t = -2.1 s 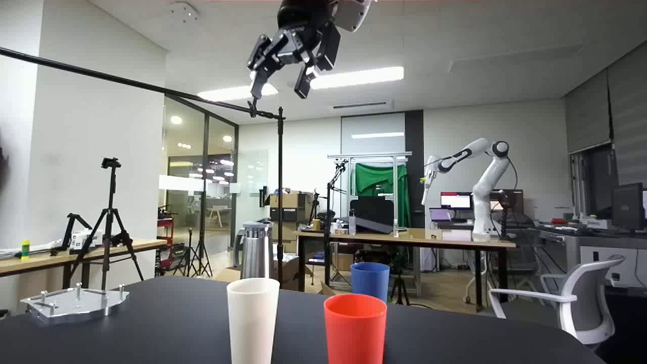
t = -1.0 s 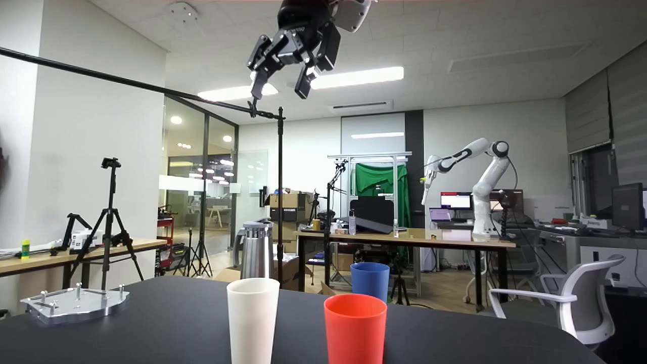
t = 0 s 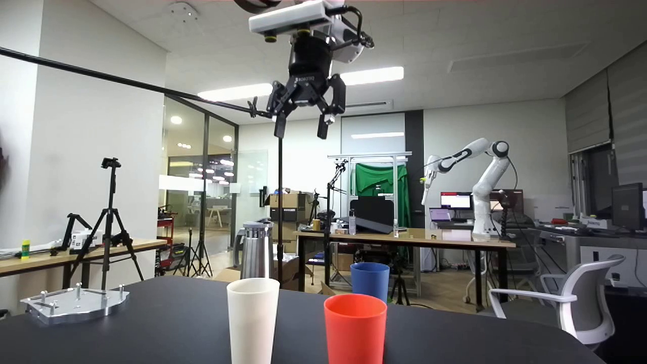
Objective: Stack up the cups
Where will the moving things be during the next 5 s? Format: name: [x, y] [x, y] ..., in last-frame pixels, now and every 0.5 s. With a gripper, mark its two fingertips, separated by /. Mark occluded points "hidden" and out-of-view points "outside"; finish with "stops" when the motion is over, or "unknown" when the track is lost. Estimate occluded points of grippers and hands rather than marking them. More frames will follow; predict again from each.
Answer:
white cup: [253, 327] [253, 327] [253, 327] [253, 327] [253, 327] [253, 327] [253, 327] [253, 327] [251, 327] [274, 301] [302, 253]
gripper: [321, 138]/[281, 138] [317, 188]/[279, 185] [313, 201]/[274, 198] [313, 208]/[274, 205] [303, 245]/[263, 239] [297, 264]/[257, 257] [295, 286]/[252, 279] [284, 302]/[253, 296] [270, 306]/[262, 305] [290, 282]/[288, 282] [318, 228]/[317, 228]

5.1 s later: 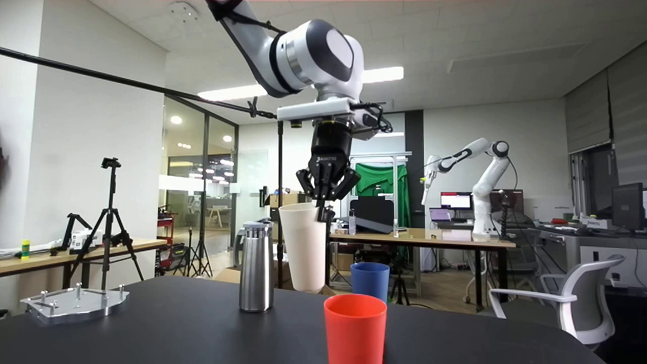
white cup: [305, 247] [321, 241] [337, 235] [349, 236] [351, 244] [353, 251] [359, 249] [356, 266] [359, 294] [362, 316] [364, 336]
gripper: [321, 223]/[320, 223] [339, 200]/[338, 200] [358, 193]/[357, 193] [370, 207]/[368, 207] [371, 218]/[369, 218] [376, 219]/[374, 219] [380, 215]/[379, 215] [379, 232]/[378, 232] [383, 266]/[381, 266] [387, 276]/[376, 274] [401, 269]/[361, 263]

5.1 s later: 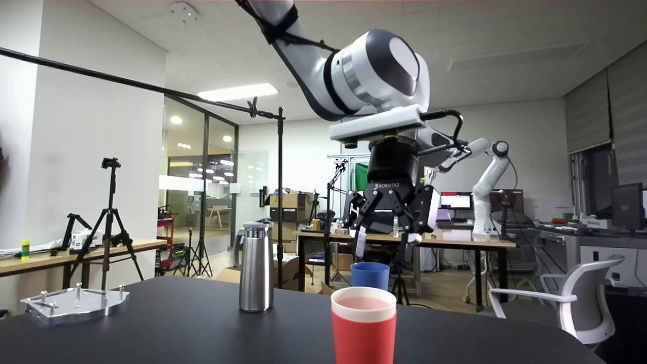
blue cup: [370, 296] [370, 296] [370, 296] [370, 296] [370, 296] [373, 296] [378, 278] [377, 248] [374, 216] [371, 187] [365, 190]
gripper: [403, 265]/[360, 260] [405, 241]/[358, 237] [408, 237]/[367, 236] [417, 260]/[378, 258] [413, 283]/[381, 281] [399, 287]/[387, 286] [393, 267]/[392, 266] [405, 226]/[404, 226] [397, 190]/[396, 190] [389, 166]/[388, 166] [387, 166]/[385, 167]

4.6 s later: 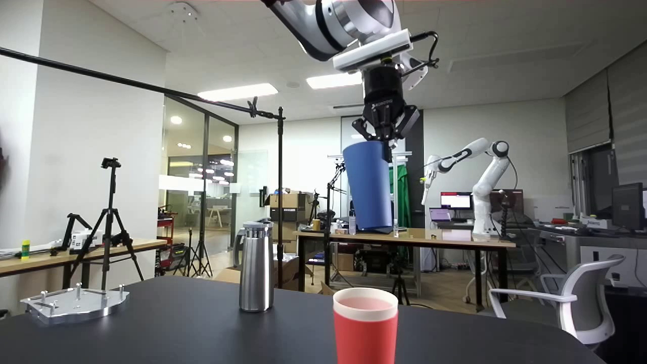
blue cup: [369, 184] [363, 192] [353, 205] [357, 214] [363, 223] [368, 233] [371, 242] [370, 253] [367, 270] [364, 286] [363, 300]
gripper: [388, 163]/[387, 163] [385, 170]/[384, 170] [379, 181]/[377, 181] [384, 188]/[383, 188] [388, 197]/[386, 197] [394, 205]/[393, 205] [398, 214]/[396, 215] [396, 221]/[394, 221] [394, 234]/[392, 234] [390, 259]/[389, 259] [389, 277]/[387, 276]

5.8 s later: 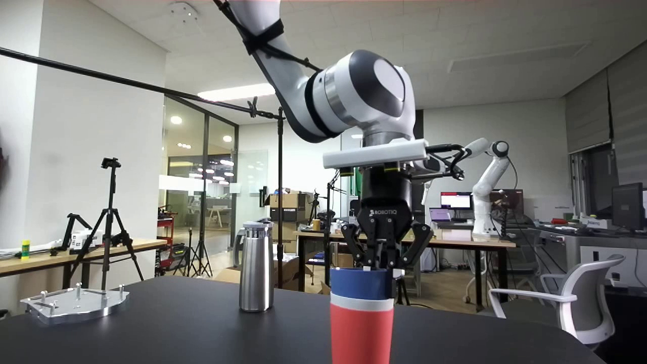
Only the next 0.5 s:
blue cup: [362, 323] [361, 336]
gripper: [390, 299]/[377, 297] [405, 286]/[361, 281]

